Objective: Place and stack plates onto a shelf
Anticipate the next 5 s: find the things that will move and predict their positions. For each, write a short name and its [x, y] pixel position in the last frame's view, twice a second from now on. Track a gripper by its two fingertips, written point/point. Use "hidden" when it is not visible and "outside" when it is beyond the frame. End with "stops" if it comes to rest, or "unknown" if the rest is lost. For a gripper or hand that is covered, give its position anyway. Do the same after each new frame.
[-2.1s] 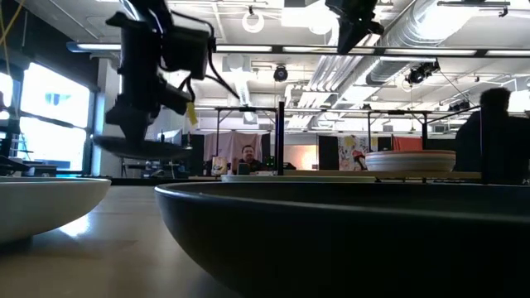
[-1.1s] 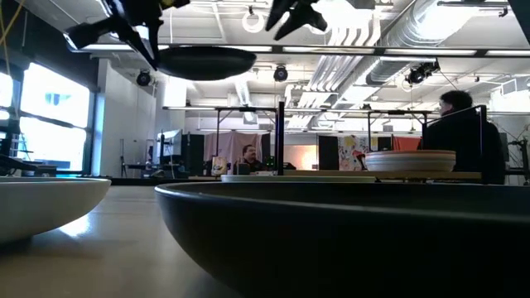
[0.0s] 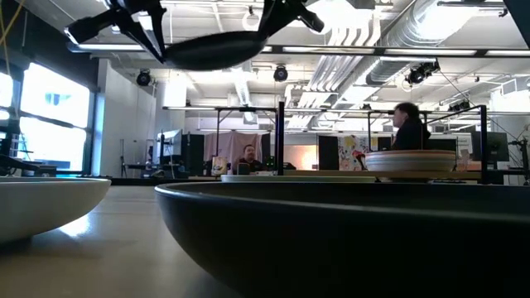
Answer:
dark teal plate: [215, 50] [216, 55] [233, 56] [261, 52] [304, 61] [334, 69] [338, 85] [331, 119] [325, 144] [324, 155] [325, 158]
robot's left gripper: [168, 61]/[166, 62] [168, 65]/[159, 69] [175, 55]/[163, 66] [171, 56]/[164, 66] [168, 66]/[167, 74] [164, 73]/[167, 81] [162, 77]/[166, 84] stops
robot's right gripper: [259, 38]/[260, 39] [260, 39]/[260, 39] [271, 48]/[271, 48] [293, 38]/[293, 38] [333, 38]/[333, 38] [355, 52]/[355, 52] [357, 73]/[357, 73] [356, 105]/[356, 105] [356, 131]/[356, 131] [355, 143]/[356, 143] [356, 147]/[358, 148]

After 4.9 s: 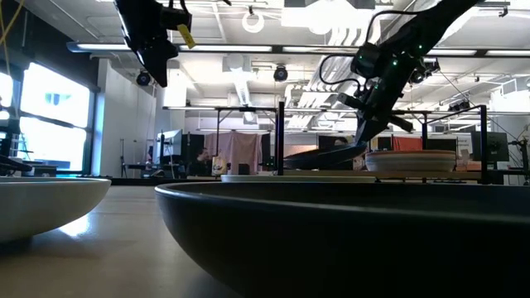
light green plate: [298, 184] [298, 184] [298, 184] [298, 184] [298, 184] [298, 184] [298, 184] [298, 184] [299, 182] [313, 174] [337, 142]
robot's left gripper: [161, 79]/[166, 86] [161, 79]/[166, 86] [159, 87]/[164, 91] [157, 90]/[162, 94] [158, 90]/[163, 93] [158, 90]/[163, 93] [158, 90]/[163, 93] [160, 90]/[165, 93] stops
robot's right gripper: [357, 145]/[357, 145] [356, 149]/[358, 150] [347, 111]/[349, 114] [352, 101]/[354, 103] [359, 124]/[363, 126] [366, 146]/[375, 151] [363, 164]/[376, 168] [361, 186]/[375, 190] [366, 189]/[367, 189] [373, 171]/[373, 171] [386, 123]/[386, 123]

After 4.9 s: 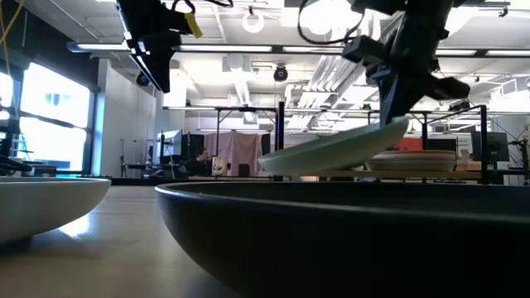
light green plate: [333, 149] [352, 114] [350, 117] [331, 137] [327, 145] [326, 151] [325, 156] stops
robot's left gripper: [163, 89]/[168, 92] [164, 89]/[169, 92] [176, 88]/[183, 90] [175, 90]/[183, 92] [174, 91]/[182, 93] [174, 91]/[183, 93] [174, 93]/[182, 94] [152, 104]/[155, 102] [95, 138]/[87, 135] [53, 154]/[34, 148] [5, 172]/outside
robot's right gripper: [385, 131]/[385, 131] [396, 103]/[396, 103] [390, 107]/[390, 107] [368, 130]/[368, 130] [362, 144]/[362, 144] [361, 143]/[364, 144] [353, 139]/[358, 142] [345, 106]/[349, 110] [335, 86]/[340, 91] [333, 76]/[339, 82] [334, 70]/[340, 77]

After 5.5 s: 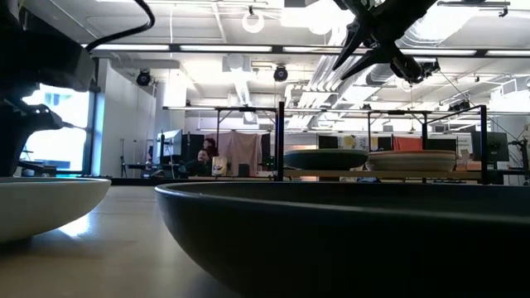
white plate: [20, 210] [14, 209] [24, 201] [79, 179] [160, 150] [223, 106] [240, 90] [244, 87] [248, 84] [253, 82] [273, 71]
robot's left gripper: outside outside [5, 201]/[4, 200] [94, 172]/[94, 172] [166, 131]/[166, 131] [212, 89]/[212, 89] [218, 75]/[218, 75] [220, 71]/[220, 71] [227, 66]/[227, 66] [227, 66]/[229, 66] [233, 60]/[239, 56]
robot's right gripper: [334, 71]/[340, 78] [334, 71]/[340, 78] [334, 71]/[340, 77] [334, 70]/[340, 77] [331, 69]/[340, 80] [294, 46]/[300, 57] [290, 42]/[296, 49] [277, 61]/[284, 66] [283, 70]/[284, 71] [285, 72]/[285, 72] [293, 76]/[293, 76]

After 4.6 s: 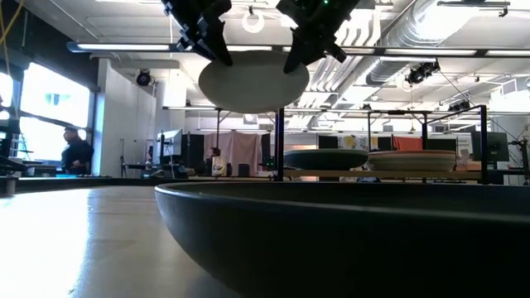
white plate: [253, 81] [278, 68] [304, 61] [330, 82] [333, 115] [333, 129] [329, 135] [328, 141] [323, 147] [323, 150] [324, 153]
robot's left gripper: [228, 67]/[231, 66] [233, 54]/[239, 49] [232, 41]/[238, 37] [229, 43]/[236, 39] [226, 44]/[233, 40] [226, 44]/[233, 40] [226, 44]/[233, 41] [226, 44]/[232, 42] [225, 45]/[231, 43] [225, 46]/[231, 43] [217, 53]/[224, 51]
robot's right gripper: [286, 73]/[286, 73] [299, 73]/[299, 73] [331, 55]/[331, 55] [354, 80]/[354, 80] [360, 117]/[360, 117] [362, 129]/[362, 129] [359, 130]/[360, 130] [353, 128]/[357, 130] [351, 137]/[355, 139] [350, 131]/[358, 135] [357, 118]/[365, 125]

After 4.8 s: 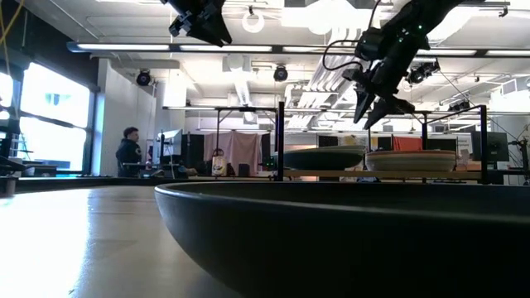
black plate: [397, 242] [397, 242] [397, 242] [397, 242] [397, 242] [393, 243] [373, 228] [353, 137] [337, 69] [336, 90] [335, 112]
robot's left gripper: [223, 46]/[230, 44] [203, 67]/[210, 65] [192, 90]/[197, 87] [187, 76]/[191, 68] [189, 41]/[192, 25] [184, 37]/[188, 19] [192, 42]/[195, 28] [203, 56]/[207, 47] [210, 73]/[215, 68] [208, 87]/[215, 84] [204, 92]/[212, 90]
robot's right gripper: [355, 124]/[363, 128] [369, 112]/[377, 120] [377, 93]/[386, 104] [398, 64]/[409, 81] [456, 141]/[468, 157] [458, 205]/[470, 214] [470, 220]/[471, 221] [406, 150]/[406, 150] [376, 81]/[376, 81] [368, 70]/[368, 70] [373, 84]/[373, 84]

